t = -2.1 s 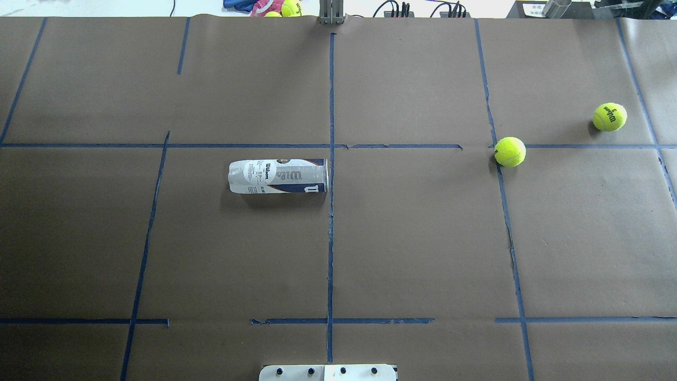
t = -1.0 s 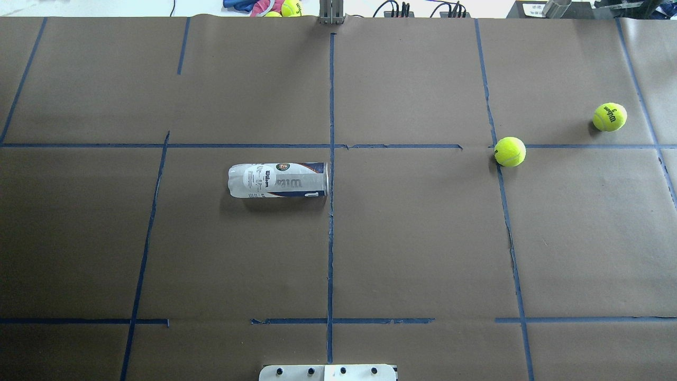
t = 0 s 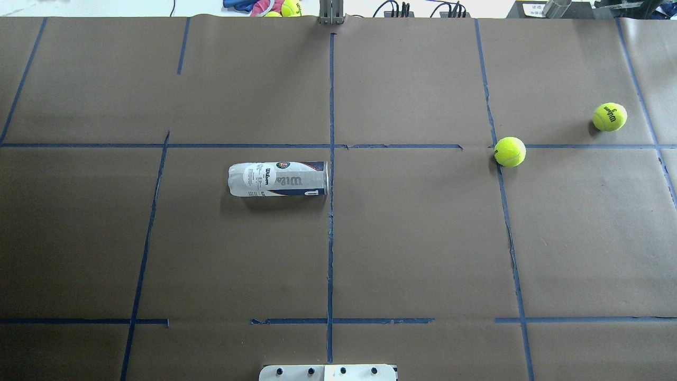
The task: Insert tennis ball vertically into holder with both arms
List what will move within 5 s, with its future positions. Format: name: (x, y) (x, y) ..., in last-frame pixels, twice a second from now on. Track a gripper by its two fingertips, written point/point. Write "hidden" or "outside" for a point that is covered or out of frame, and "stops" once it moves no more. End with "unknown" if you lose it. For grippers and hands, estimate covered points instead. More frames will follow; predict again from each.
robot's left gripper: outside outside (29, 137)/(51, 158) (168, 128)/(183, 160) (269, 133)/(280, 168) (306, 137)/(311, 175) (316, 155)/(317, 192) (316, 159)/(316, 196) (310, 161)/(311, 197) (307, 164)/(307, 197) (320, 152)/(322, 179)

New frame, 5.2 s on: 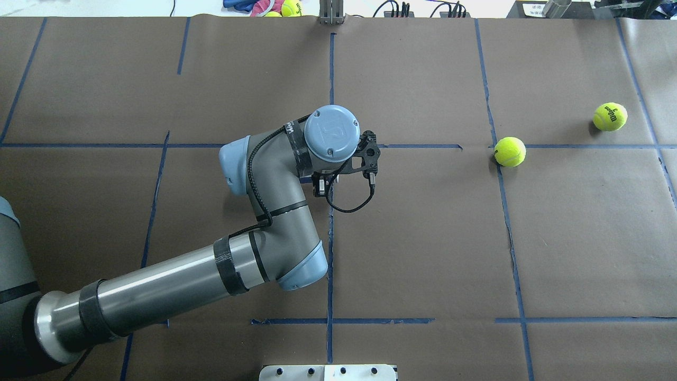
clear tennis ball can: (281, 173) (334, 130) (336, 145) (335, 164) (334, 182) (335, 186) stops
robot's left gripper: (331, 139)/(336, 168) (347, 101)/(366, 128) (337, 119)/(361, 142) (331, 146)/(356, 166) (331, 156)/(356, 176) (328, 159)/(358, 183) stops
robot's right gripper: outside outside outside (631, 124)/(664, 112) (577, 109)/(611, 98) (551, 107)/(587, 97) (529, 118)/(564, 107) (505, 146)/(538, 134) (496, 160)/(528, 145) (491, 157)/(522, 142) (492, 155)/(517, 142)

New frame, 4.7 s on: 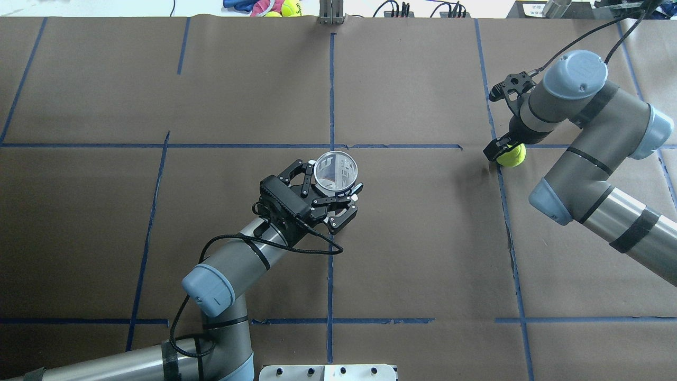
yellow tennis ball: (510, 152) (507, 149) (489, 127) (426, 113) (347, 147) (341, 159) (336, 187) stops
robot's right gripper: (491, 157)/(521, 141) (490, 151)/(512, 140) (455, 116)/(480, 105) (381, 109)/(412, 105) (323, 142)/(357, 138) (316, 153)/(351, 149) (311, 153)/(360, 148) (372, 119)/(417, 115) (511, 89)/(552, 77) (582, 93)/(616, 76) (596, 106)/(628, 90)

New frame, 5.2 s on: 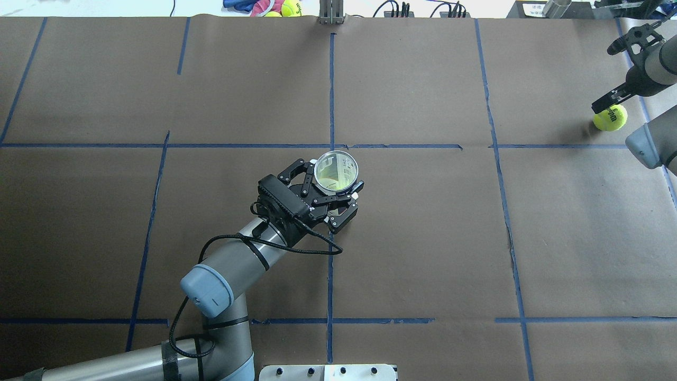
yellow tennis ball with logo: (609, 116) (609, 116) (609, 116) (604, 114) (586, 79) (498, 86) (414, 117) (365, 145) (341, 154) (332, 157) (336, 167)
robot's right gripper: (594, 109)/(626, 92) (588, 116)/(619, 99) (586, 126)/(615, 109) (586, 122)/(606, 110) (565, 89)/(589, 75) (467, 89)/(497, 80) (388, 117)/(421, 113) (343, 141)/(379, 138) (318, 150)/(353, 147) (311, 150)/(346, 147) (310, 156)/(354, 152)

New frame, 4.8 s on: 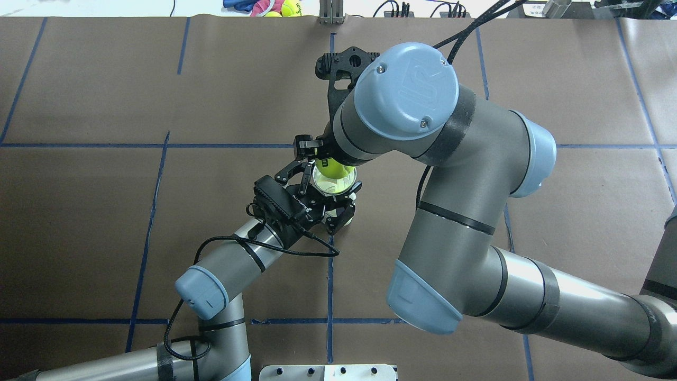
yellow tennis ball with logo: (335, 162) (336, 176) (337, 191) stops
robot's left gripper: (330, 158)/(359, 182) (329, 158)/(359, 182) (329, 155)/(362, 182) (332, 143)/(370, 173) (324, 96)/(368, 124) (256, 60)/(299, 80) (166, 50)/(205, 65) (57, 79)/(94, 88) outside outside outside
robot's right gripper: (312, 154)/(351, 151) (308, 157)/(358, 153) (327, 136)/(378, 133) (397, 84)/(446, 82) (489, 73)/(532, 64) (564, 70)/(607, 61) (624, 78)/(667, 69) (667, 90)/outside outside outside outside

